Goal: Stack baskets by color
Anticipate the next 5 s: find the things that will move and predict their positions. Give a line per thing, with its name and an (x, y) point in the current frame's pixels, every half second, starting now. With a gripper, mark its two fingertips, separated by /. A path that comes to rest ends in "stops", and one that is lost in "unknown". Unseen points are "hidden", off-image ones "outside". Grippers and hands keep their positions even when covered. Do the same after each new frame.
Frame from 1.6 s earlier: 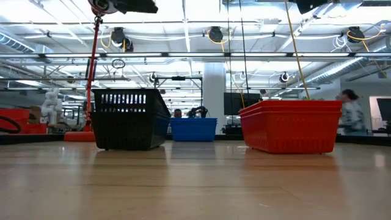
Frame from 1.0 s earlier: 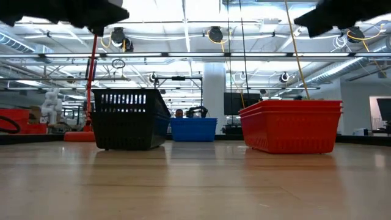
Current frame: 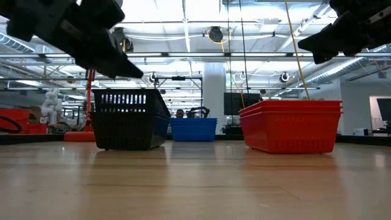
black plastic basket: (130, 112) (130, 112) (130, 112) (130, 112) (130, 117) (130, 122) (129, 127) stops
robot's left gripper: (141, 72)/(140, 72) (142, 69)/(142, 69) (141, 78)/(141, 78) (143, 86)/(143, 86) (145, 88)/(145, 88) (146, 53)/(145, 53) (118, 30)/(118, 29) (102, 42)/(102, 42) (102, 40)/(102, 40) (99, 42)/(99, 42) (107, 46)/(106, 45)
robot's right gripper: (302, 41)/(302, 41) (302, 41)/(302, 41) (302, 41)/(302, 41) (302, 40)/(302, 40) (302, 40)/(302, 40) (301, 39)/(301, 39) (311, 37)/(311, 37) (317, 47)/(317, 47) (324, 31)/(324, 31) (335, 16)/(335, 16) (314, 46)/(314, 46)

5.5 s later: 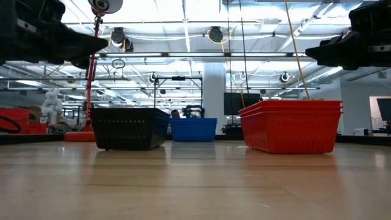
robot's left gripper: (106, 41)/(106, 41) (98, 27)/(97, 27) (97, 27)/(96, 27) (93, 30)/(93, 29) (84, 36)/(84, 35) (83, 47)/(82, 47) stops

